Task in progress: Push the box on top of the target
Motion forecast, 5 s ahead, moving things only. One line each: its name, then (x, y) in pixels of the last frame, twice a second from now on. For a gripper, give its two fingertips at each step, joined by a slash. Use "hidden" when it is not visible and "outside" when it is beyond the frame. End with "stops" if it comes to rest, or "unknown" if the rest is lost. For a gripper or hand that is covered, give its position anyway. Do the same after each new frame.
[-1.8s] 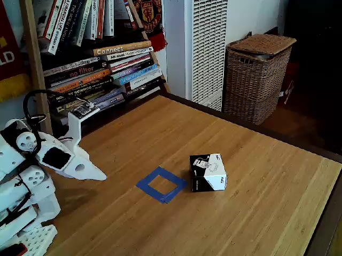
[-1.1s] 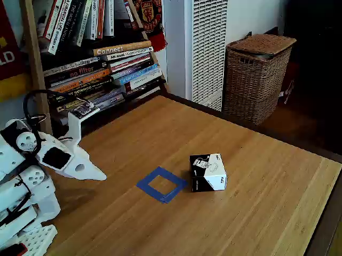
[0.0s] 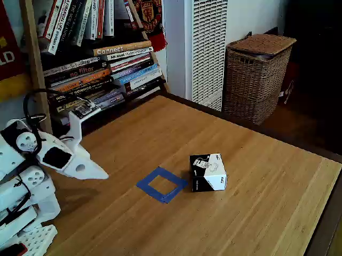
gripper: (103, 177)/(103, 177) (106, 174)/(106, 174) (118, 156)/(118, 156) (151, 148)/(151, 148) (173, 135)/(173, 135) (195, 135)/(195, 135) (212, 133)/(212, 133) (224, 150)/(224, 150) (232, 153)/(232, 153) (232, 156)/(232, 156) (233, 156)/(233, 156)

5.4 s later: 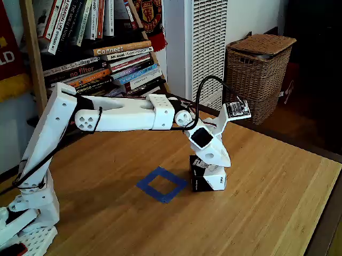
black and white box: (207, 173) (199, 172) (194, 171) (193, 171) (192, 171) (190, 171) (188, 171) (185, 171) (182, 172) (180, 172) (178, 172)
gripper: (230, 161)/(230, 161) (226, 166)/(226, 166) (221, 166)/(221, 166) (217, 161)/(217, 161) (214, 160)/(214, 160) (209, 156)/(209, 156) (206, 153)/(206, 153) (203, 158)/(203, 158) (203, 157)/(203, 157) (200, 158)/(200, 158) (197, 156)/(197, 156)

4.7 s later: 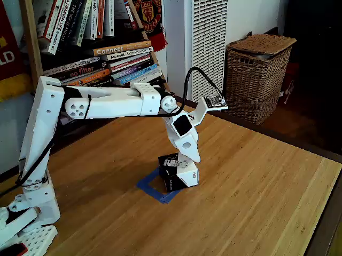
black and white box: (178, 172) (177, 172) (176, 172) (175, 173) (174, 173) (172, 173) (172, 173) stops
gripper: (198, 157)/(198, 157) (196, 156)/(196, 156) (193, 155)/(193, 155) (192, 155)/(192, 155) (189, 153)/(189, 153) (185, 154)/(185, 154) (185, 152)/(185, 152) (182, 153)/(182, 153) (182, 154)/(182, 154) (192, 149)/(192, 149) (198, 157)/(198, 157)

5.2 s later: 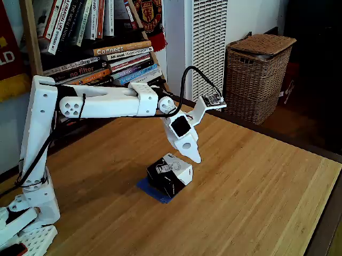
gripper: (199, 158)/(199, 158) (195, 162)/(195, 162) (192, 165)/(192, 165) (188, 158)/(188, 158) (182, 159)/(182, 159) (178, 160)/(178, 160) (178, 156)/(178, 156) (182, 146)/(182, 146) (165, 124)/(165, 124) (151, 119)/(151, 119) (140, 118)/(140, 118)

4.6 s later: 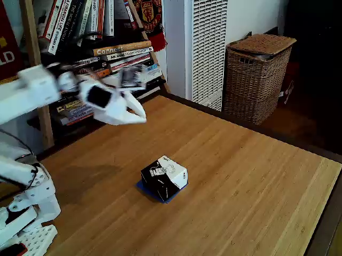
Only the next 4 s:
gripper: (149, 116)/(149, 116) (138, 121)/(138, 121) (130, 127)/(130, 127) (127, 138)/(127, 138) (118, 156)/(118, 156) (109, 170)/(109, 170) stops

